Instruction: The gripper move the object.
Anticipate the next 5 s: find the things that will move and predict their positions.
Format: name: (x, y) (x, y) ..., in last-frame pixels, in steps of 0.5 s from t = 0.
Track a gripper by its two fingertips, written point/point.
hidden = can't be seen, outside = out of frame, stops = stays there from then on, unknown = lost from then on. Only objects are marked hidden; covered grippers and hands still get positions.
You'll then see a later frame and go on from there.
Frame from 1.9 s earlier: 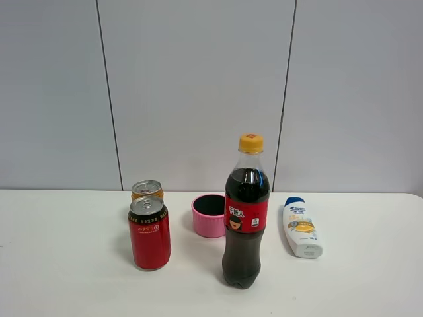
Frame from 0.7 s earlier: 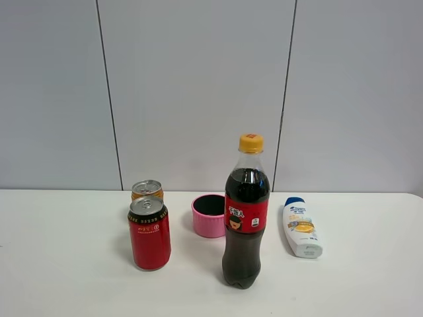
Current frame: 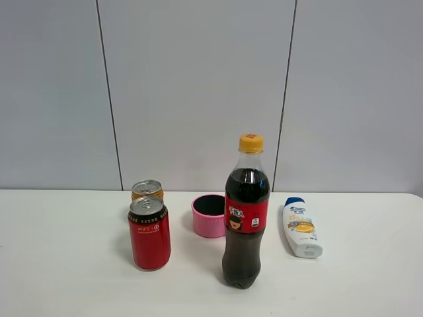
gold drink can: (149, 205) (149, 205) (149, 205) (149, 205) (149, 205) (149, 205) (149, 205) (148, 187) (150, 113) (208, 37) (326, 62)
black robot gripper: outside (34, 45)/(32, 47) (133, 124)/(131, 125) (171, 165)/(169, 164) (169, 189)/(167, 185) (156, 209)/(157, 196) (153, 212)/(154, 200) (154, 191)/(154, 182) (162, 113)/(158, 110) (224, 34)/(214, 38) (351, 65)/(331, 66)

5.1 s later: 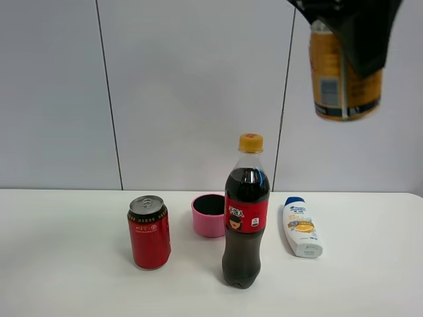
gold drink can: (346, 68) (353, 190) (340, 238) (323, 260) (320, 266) stops
black robot gripper: (372, 72)/(351, 73) (376, 202)/(359, 187) (358, 253)/(346, 234) (338, 276)/(329, 256) (334, 283)/(326, 263) (335, 282)/(325, 257) (338, 275)/(327, 242) outside outside outside outside

